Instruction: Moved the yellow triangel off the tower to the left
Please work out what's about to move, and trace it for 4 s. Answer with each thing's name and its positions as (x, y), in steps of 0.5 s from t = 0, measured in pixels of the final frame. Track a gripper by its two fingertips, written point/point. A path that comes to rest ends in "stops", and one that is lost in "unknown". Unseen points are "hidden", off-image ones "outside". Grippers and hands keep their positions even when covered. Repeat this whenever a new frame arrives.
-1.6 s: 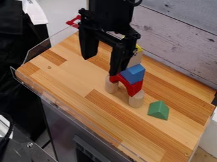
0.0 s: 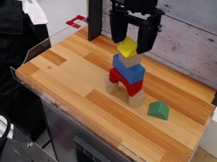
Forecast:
yellow triangular block: (130, 47) (130, 47) (130, 47) (122, 42) (93, 20) (46, 41) (46, 67) (63, 74) (65, 74)
black robot gripper: (119, 41)/(142, 52) (120, 41)/(141, 51) (121, 40)/(137, 50) (114, 36)/(128, 44) (84, 14)/(98, 20) (36, 36)/(50, 40) (37, 64)/(50, 68) (52, 68)/(66, 73) (50, 59)/(69, 65)

